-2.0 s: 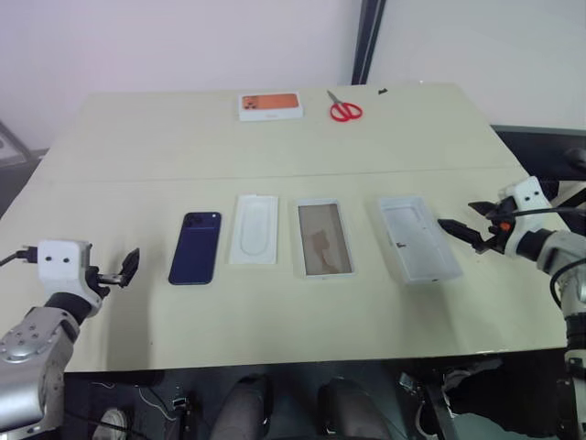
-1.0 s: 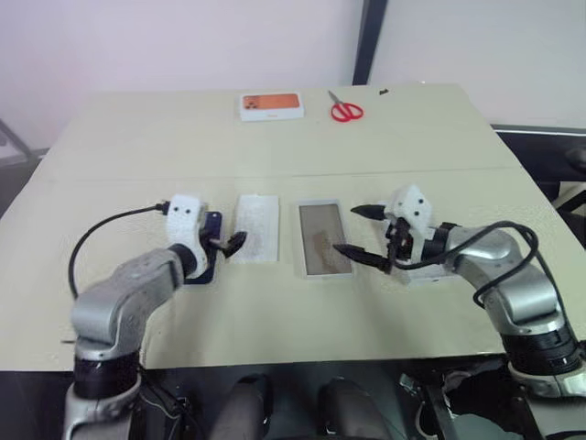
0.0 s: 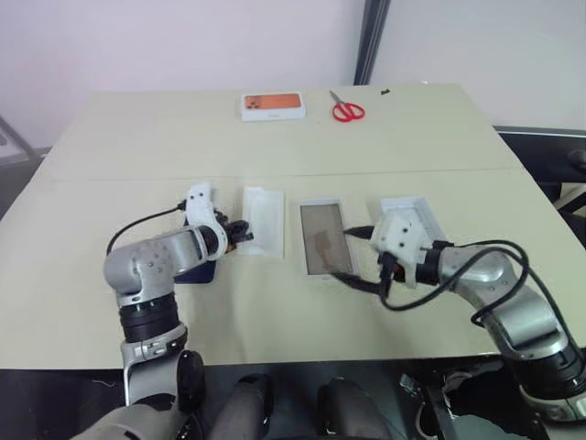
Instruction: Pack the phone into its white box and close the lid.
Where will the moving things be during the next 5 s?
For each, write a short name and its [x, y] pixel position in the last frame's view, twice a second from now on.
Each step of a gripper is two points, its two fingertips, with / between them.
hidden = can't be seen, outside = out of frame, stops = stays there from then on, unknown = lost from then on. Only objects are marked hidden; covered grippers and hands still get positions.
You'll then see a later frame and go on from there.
white insert tray: [263, 223] [253, 207] [254, 197] [272, 210] [290, 230] [288, 237] stops
white box base with brown interior: [324, 239] [329, 241] [297, 248] [293, 244] stops
left gripper: [249, 225]/[253, 236] [238, 211]/[240, 222] [239, 201]/[236, 212] [257, 213]/[254, 223] [274, 227]/[271, 237] [268, 220]/[249, 229] [250, 238]/[222, 231] [245, 274]/[218, 249] [238, 264]/[211, 244] [192, 236]/[162, 234] [184, 241]/[166, 252]
right gripper: [330, 272]/[343, 232] [326, 284]/[328, 274] [290, 292]/[293, 279] [292, 292]/[295, 251] [322, 272]/[328, 239] [304, 242]/[308, 228] [287, 220]/[290, 217] [281, 222]/[284, 219] [291, 218]/[295, 213] [263, 229]/[271, 215] [238, 246]/[241, 239]

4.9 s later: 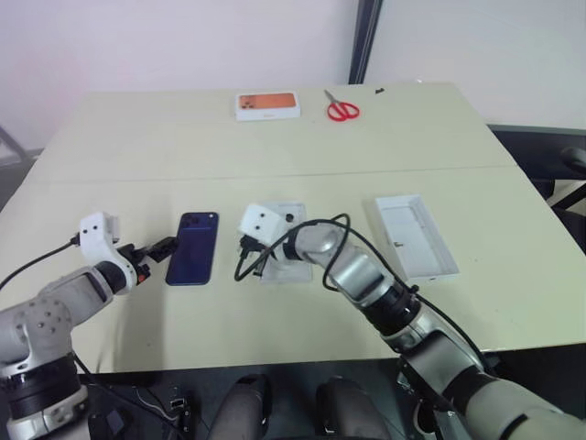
dark blue phone: [193, 247] [202, 247] [219, 243] [227, 241] [221, 241] [223, 239] [224, 235] [252, 228] [282, 231] [286, 239] [288, 241]
left gripper: [178, 239]/[161, 250] [209, 247]/[184, 258] [224, 247]/[201, 253] [231, 245]/[211, 249] [229, 232]/[209, 245] [220, 230]/[212, 239] [213, 227]/[211, 235] [241, 221]/[238, 229] [276, 219]/[269, 229] [288, 221]/[270, 234] [261, 213]/[234, 223]
right gripper: [241, 245]/[244, 238] [228, 251]/[230, 244] [241, 252]/[242, 244] [247, 253]/[248, 245] [241, 253]/[242, 244] [245, 250]/[246, 243] [249, 244]/[250, 238] [286, 241]/[288, 237] [315, 240]/[317, 238] [316, 239]/[318, 236] [320, 236]/[321, 234]

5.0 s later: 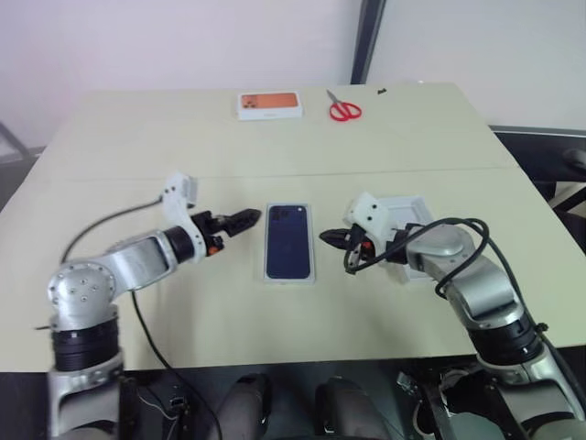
dark blue phone: [288, 241] [288, 241] [307, 242] [354, 252] [358, 256] [356, 257] [356, 257] [356, 257] [356, 257] [356, 257] hidden
white box base with brown interior: [288, 244] [288, 244] [307, 244] [355, 254] [359, 258] stops
white box lid with blue phone picture: [419, 239] [419, 239] [419, 239] [419, 239] [424, 237] [429, 239] [403, 204] [320, 233] [324, 247] [345, 255] [349, 254]
left gripper: [261, 213]/[234, 223] [245, 244]/[244, 247] [282, 245]/[280, 248] [329, 257]/[327, 260] [328, 250]/[326, 253] [308, 267]/[307, 269] [291, 261]/[289, 264] [265, 234]/[263, 236] [307, 231]/[305, 234] [339, 241]/[337, 244] [332, 245]/[330, 247]
right gripper: [320, 236]/[321, 234] [322, 243]/[324, 239] [328, 247]/[330, 244] [372, 254]/[374, 248] [385, 256]/[399, 235] [395, 254]/[407, 244] [381, 215]/[388, 216] [307, 232]/[317, 237] [331, 226]/[338, 231] [369, 234]/[387, 226] [374, 240]/[385, 234]

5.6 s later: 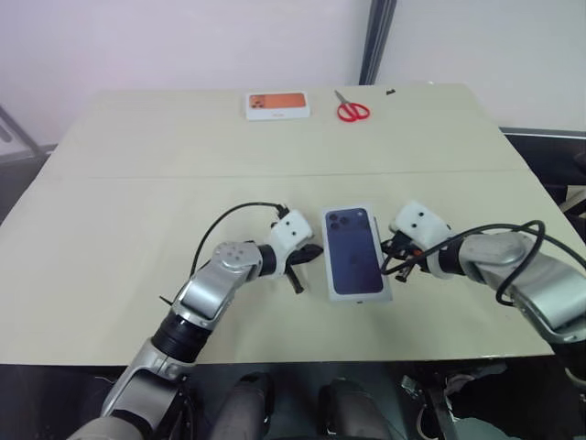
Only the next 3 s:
left gripper: [324, 248]/[322, 251] [326, 238]/[324, 241] [332, 245]/[331, 247] [332, 245]/[330, 247] [331, 245]/[329, 247] [323, 240]/[321, 243] [349, 230]/[347, 234]
right gripper: [380, 247]/[383, 243] [382, 247]/[385, 243] [389, 247]/[392, 243] [389, 249]/[392, 246] [388, 250]/[391, 247] [396, 251]/[399, 247] [378, 281]/[381, 277]

